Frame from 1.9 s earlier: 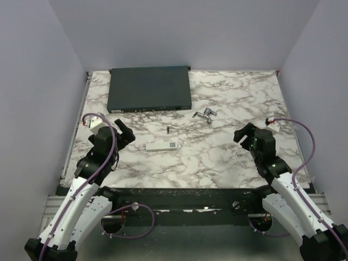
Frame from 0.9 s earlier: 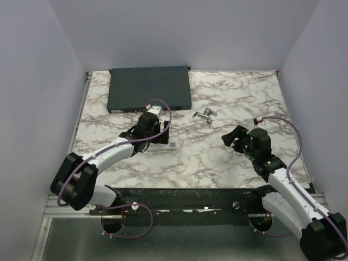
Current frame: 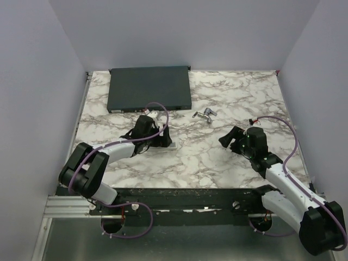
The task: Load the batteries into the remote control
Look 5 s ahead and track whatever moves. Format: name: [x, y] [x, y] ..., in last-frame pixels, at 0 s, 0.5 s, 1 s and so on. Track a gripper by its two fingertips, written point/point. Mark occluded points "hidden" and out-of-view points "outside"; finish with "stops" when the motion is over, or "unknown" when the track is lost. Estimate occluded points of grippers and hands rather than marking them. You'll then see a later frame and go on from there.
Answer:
white remote control: [162, 146] [163, 144] [163, 146] [163, 147] [164, 147] [168, 144] [176, 132] [177, 127] stops
white battery cover: [152, 147] hidden [162, 156] [162, 156] [162, 156] [166, 153] [178, 143] [181, 138] [181, 137] [181, 137] [183, 134]
robot's left gripper: [158, 140]/[172, 141] [161, 148]/[175, 150] [157, 142]/[170, 143] [158, 143]/[168, 144] [163, 142]/[168, 143] [171, 138]/[176, 138] [180, 122]/[184, 121] [171, 119]/[174, 116] stops
robot's right gripper: [220, 139]/[231, 144] [220, 138]/[230, 143] [220, 137]/[230, 142] [220, 139]/[230, 144] [220, 138]/[230, 143] [215, 138]/[226, 140] [199, 128]/[211, 123] [179, 135]/[194, 129] [177, 133]/[187, 129] [175, 134]/[183, 131] [178, 133]/[181, 131]

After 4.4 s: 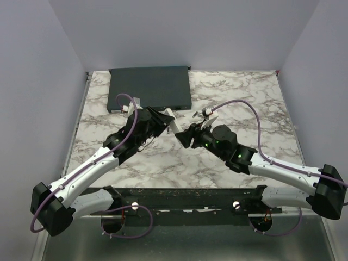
white remote control: [176, 127] [177, 125] [185, 117] [187, 114] [176, 125] [171, 131] [170, 132] [164, 128] [164, 125] [165, 124] [166, 123]
white battery cover: [181, 138] [183, 135] [191, 128] [194, 124] [185, 133] [181, 138] [180, 140] [175, 134] [175, 131] [176, 130] [177, 128]
robot's left gripper: [170, 121]/[173, 118] [171, 120]/[174, 116] [165, 117]/[175, 109] [161, 118]/[167, 119] [167, 122]/[169, 127] [168, 122]/[169, 125] [168, 123]/[168, 124] [161, 120]/[161, 120] [159, 119]/[160, 119] stops
robot's right gripper: [176, 134]/[184, 130] [178, 133]/[180, 132] [190, 126]/[193, 125] [193, 124]/[195, 122] [185, 136]/[186, 134] [180, 139]/[181, 137] [179, 139]/[179, 137] [180, 131]/[186, 128] [175, 127]/[180, 128] [175, 127]/[178, 129] [178, 129]/[179, 129]

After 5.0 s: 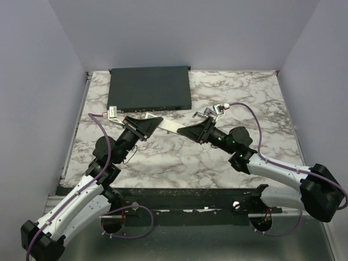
white remote control: [166, 123] [166, 123] [168, 121] [169, 120] [169, 120] [170, 121] [170, 122] stops
white battery cover: [177, 128] [178, 128] [180, 126] [181, 124] [182, 123] [182, 124] stops
robot's left gripper: [161, 118]/[161, 117] [162, 118]/[163, 117] [165, 118]/[166, 118] [166, 116]/[167, 116] [167, 117]/[167, 117] [167, 120]/[168, 120] stops
robot's right gripper: [178, 129]/[179, 129] [180, 127]/[179, 127] [182, 125]/[182, 124] [183, 122]/[184, 122] [184, 122]/[184, 122] [185, 122]/[185, 122] [185, 125]/[185, 125] stops

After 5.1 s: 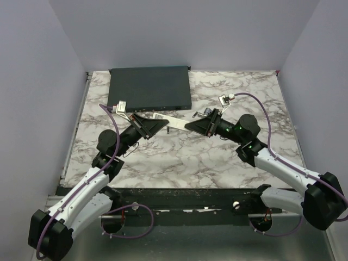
white remote control: [173, 122] [173, 123] [173, 123] [173, 123] [171, 123] [169, 122] [168, 122] [166, 122] [161, 125] [155, 125] [155, 126]
white battery cover: [184, 125] [184, 126] [186, 127] [186, 127] [187, 127] [188, 127] [190, 128] [195, 128] [199, 129] [200, 134] hidden
robot's left gripper: [168, 120]/[168, 120] [167, 122]/[168, 121] [167, 121]/[167, 121] [167, 122]/[167, 121] [166, 122]/[166, 121] [165, 121]/[166, 121] [162, 121]/[163, 121] [161, 120]/[162, 119] [157, 124]/[158, 123] [150, 123]/[151, 123] [150, 125]/[151, 124]
robot's right gripper: [186, 124]/[187, 124] [187, 125]/[188, 126] [188, 125]/[189, 126] [188, 126]/[190, 126] [189, 126]/[190, 127] [190, 126]/[190, 126] [192, 127]/[192, 127] [197, 126]/[197, 127] [201, 127]/[202, 127] [200, 133]/[200, 134] [199, 136]/[199, 136]

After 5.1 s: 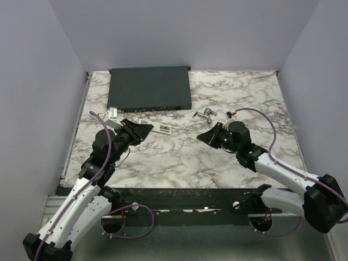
white battery cover: hidden hidden hidden hidden hidden hidden hidden hidden hidden [202, 114] [196, 103]
robot's right gripper: [199, 136]/[199, 136] [199, 137]/[200, 137] [200, 137]/[200, 138] [199, 139]/[200, 139] [199, 140]/[200, 141] [197, 139]/[198, 139] [195, 144]/[195, 144] [195, 146]/[195, 146] [195, 145]/[195, 146] [197, 128]/[197, 128] [198, 99]/[199, 99]

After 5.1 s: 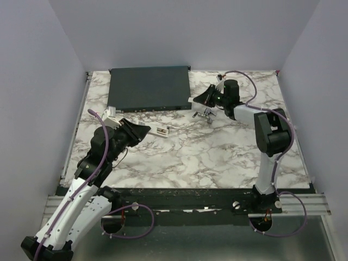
white remote control: [152, 129] [152, 129] [152, 129] [152, 129] [152, 129] [152, 130] [150, 131] [145, 130] [136, 128] [138, 131] [138, 132]
robot's left gripper: [148, 127]/[149, 127] [147, 128]/[149, 127] [147, 128]/[149, 127] [147, 128]/[149, 127] [147, 128]/[149, 127] [147, 128]/[149, 128] [147, 130]/[148, 129] [137, 125]/[139, 124] [133, 128]/[135, 127] stops
robot's right gripper: [194, 100]/[195, 100] [192, 99]/[192, 99] [190, 98]/[192, 100] [189, 97]/[192, 100] [188, 98]/[194, 102] [193, 97]/[199, 101] [200, 97]/[207, 101] [176, 120]/[184, 120] [165, 127]/[173, 127] [167, 127]/[171, 126] [167, 128]/[170, 127]

